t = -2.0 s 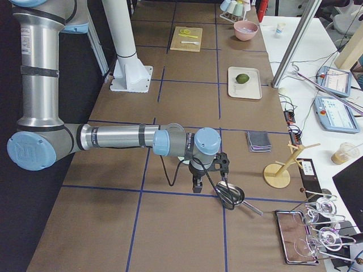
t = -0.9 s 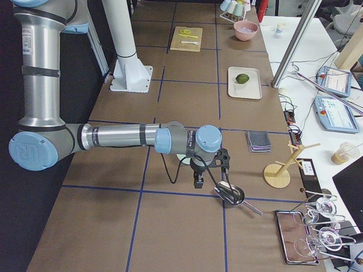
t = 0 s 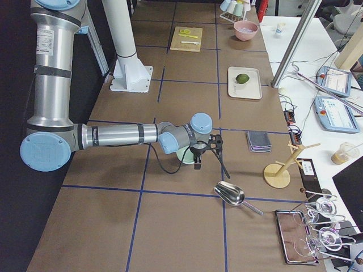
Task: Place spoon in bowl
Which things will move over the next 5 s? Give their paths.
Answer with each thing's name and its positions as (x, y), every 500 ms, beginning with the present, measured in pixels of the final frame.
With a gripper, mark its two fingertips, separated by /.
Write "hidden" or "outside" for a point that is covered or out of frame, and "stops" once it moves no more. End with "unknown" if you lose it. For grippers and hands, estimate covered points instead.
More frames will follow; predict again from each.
light green bowl: (188, 155) (188, 154) (189, 154) (191, 136) (195, 111) (196, 88) (196, 79) (197, 78) (197, 78) hidden hidden
left gripper: outside outside outside outside outside outside outside outside (195, 8)/(195, 6) (194, 22)/(194, 20) (192, 38)/(192, 36)
right gripper: (197, 169)/(198, 164) (194, 169)/(194, 165) (190, 168)/(190, 165) (190, 149)/(191, 145) (192, 122)/(193, 119) (191, 96)/(192, 93) (191, 85)/(191, 82) (191, 84)/(191, 81) (191, 82)/(192, 79) (192, 94)/(193, 91) (193, 109)/(194, 106)

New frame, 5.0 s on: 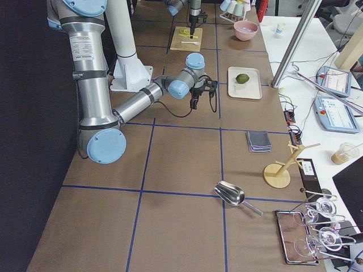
white spoon: (191, 42) (191, 42) (191, 42) (191, 42) (191, 42) (190, 46) (190, 54) (189, 62) (190, 68) (191, 73) (191, 76)
left gripper: (192, 38)/(192, 36) (190, 42)/(190, 40) (190, 44)/(190, 41) (190, 44)/(190, 42) (190, 44)/(190, 42) (190, 47)/(190, 46) (190, 55)/(190, 54) (189, 63)/(189, 62) (191, 68)/(191, 66) (192, 73)/(192, 71) (194, 72)/(194, 70)
right gripper: (193, 109)/(194, 105) (193, 115)/(194, 111) (193, 117)/(194, 114) (193, 118)/(194, 114) (193, 118)/(194, 114) (194, 119)/(194, 116) (194, 122)/(194, 119) (194, 126)/(195, 122) (194, 126)/(194, 122) stops

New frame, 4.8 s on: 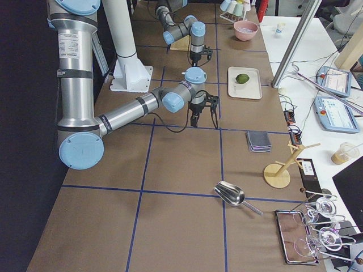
left gripper: (193, 75)/(193, 74) (195, 65)/(195, 63) (197, 54)/(197, 52) (198, 36)/(198, 34) outside outside outside outside outside outside outside
right gripper: (193, 127)/(194, 123) (195, 132)/(196, 128) (197, 137)/(197, 133) (202, 156)/(202, 151) (204, 175)/(205, 170) (205, 191)/(206, 185) (200, 195)/(201, 189) stops

